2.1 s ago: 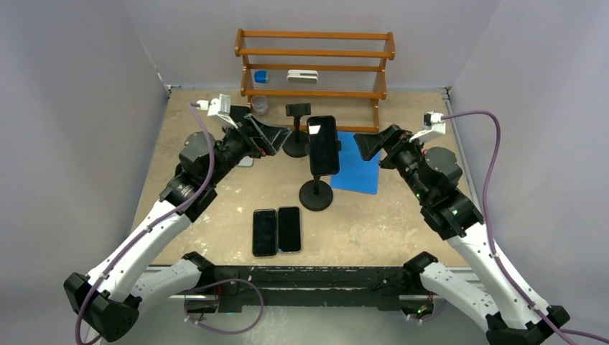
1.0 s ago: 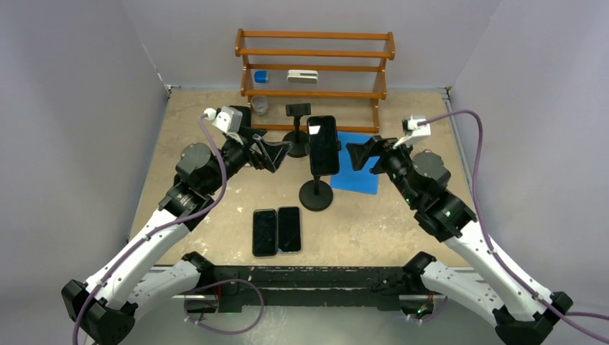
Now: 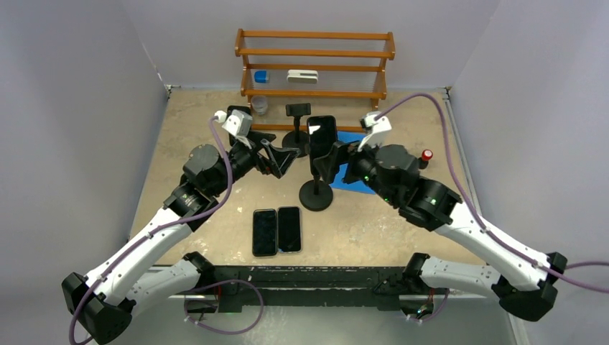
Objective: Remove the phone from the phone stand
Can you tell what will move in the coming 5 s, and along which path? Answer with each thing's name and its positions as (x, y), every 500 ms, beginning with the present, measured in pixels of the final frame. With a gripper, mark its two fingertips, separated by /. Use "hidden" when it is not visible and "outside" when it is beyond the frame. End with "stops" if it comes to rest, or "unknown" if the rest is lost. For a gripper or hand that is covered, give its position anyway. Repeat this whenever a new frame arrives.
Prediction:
robot's left gripper: (277, 135)/(299, 149) (278, 137)/(300, 150) (279, 138)/(302, 152) (279, 139)/(302, 152) (280, 139)/(302, 152) (285, 142)/(306, 155) (289, 144)/(309, 153) (295, 142)/(310, 144) (306, 146)/(316, 148) (311, 145)/(316, 146) (313, 145)/(315, 146)

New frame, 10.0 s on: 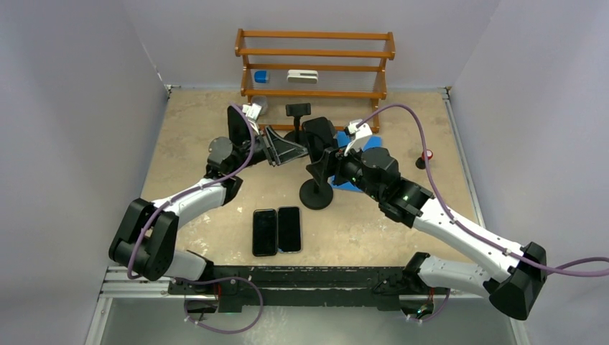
black smartphone: (323, 146) (322, 148) (323, 148) (320, 143) (309, 135) (304, 129) (301, 129) (297, 131) (297, 130) (294, 136) (287, 165)
robot's left gripper: (307, 149)/(308, 150) (306, 148)/(307, 148) (307, 151)/(308, 151) (296, 145)/(301, 147) (263, 119)/(274, 127) (275, 119)/(284, 129) (287, 126)/(293, 129) (292, 127)/(294, 128) (293, 127)/(294, 128) (291, 131)/(292, 132) (282, 157)/(282, 159)
robot's right gripper: (310, 165)/(330, 157) (311, 171)/(329, 162) (314, 170)/(332, 159) (319, 165)/(338, 151) (305, 150)/(328, 136) (291, 149)/(318, 138) (290, 149)/(316, 138) (283, 150)/(310, 139) (283, 150)/(309, 139) (282, 158)/(311, 141) (316, 185)/(328, 163)

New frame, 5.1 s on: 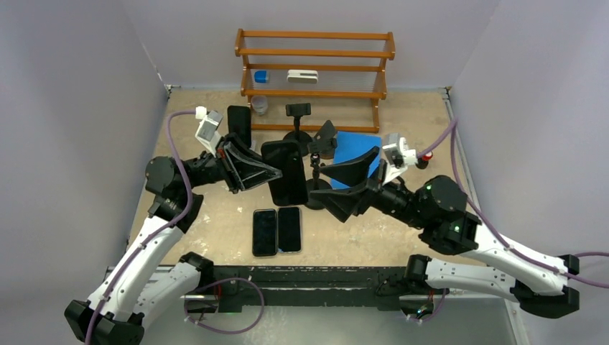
black smartphone: (285, 172) (283, 179) (284, 181) (289, 190) (295, 200) (308, 225) (314, 238) stops
robot's left gripper: (282, 167)/(281, 169) (280, 173)/(279, 176) (279, 175)/(278, 178) (279, 178)/(278, 181) (273, 161)/(274, 183) (239, 152)/(257, 154) (247, 148)/(267, 146) (253, 155)/(272, 155) (258, 157)/(275, 159) stops
robot's right gripper: (308, 190)/(317, 168) (292, 196)/(298, 175) (297, 198)/(305, 173) (285, 194)/(287, 186) (297, 201)/(297, 199) (314, 230)/(315, 229) (319, 240)/(320, 240) (319, 238)/(320, 238) stops

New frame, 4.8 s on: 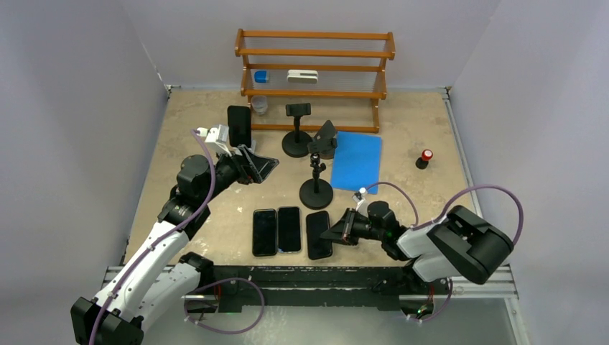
robot's right gripper: (321, 235)/(322, 236) (318, 232)/(318, 233) (317, 232)/(318, 233) (316, 226)/(317, 226) (316, 225)/(320, 228) (321, 228)/(322, 229) (322, 230)/(323, 231) (320, 229)/(323, 231) (323, 224)/(332, 227) (334, 184)/(345, 184) (317, 176)/(338, 173)

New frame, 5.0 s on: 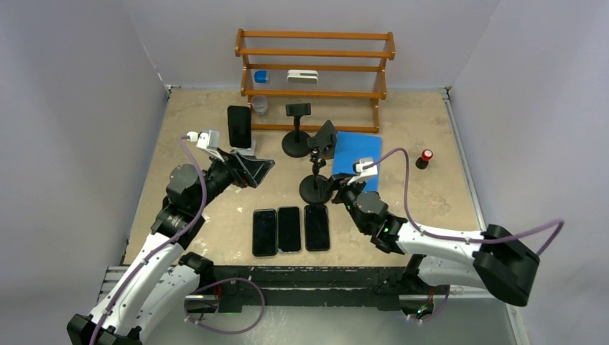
black round-base phone stand: (317, 172) (317, 172) (314, 172) (312, 166) (312, 157) (314, 153) stops
robot's left gripper: (256, 156)/(273, 160) (255, 155)/(271, 160) (255, 155)/(271, 161) (255, 156)/(272, 161) (255, 156)/(272, 161) (255, 156)/(272, 161) (255, 156)/(272, 161) (256, 156)/(272, 161) (247, 155)/(268, 157) (230, 140)/(257, 140) (223, 141)/(248, 139)
robot's right gripper: (317, 177)/(339, 173) (303, 161)/(323, 157) (309, 158)/(315, 157) (312, 153)/(314, 153) (307, 142)/(309, 142) (310, 138)/(312, 137) (295, 138)/(322, 134) (312, 144)/(341, 140) (328, 178)/(352, 175) (325, 186)/(346, 180) (327, 185)/(348, 177)

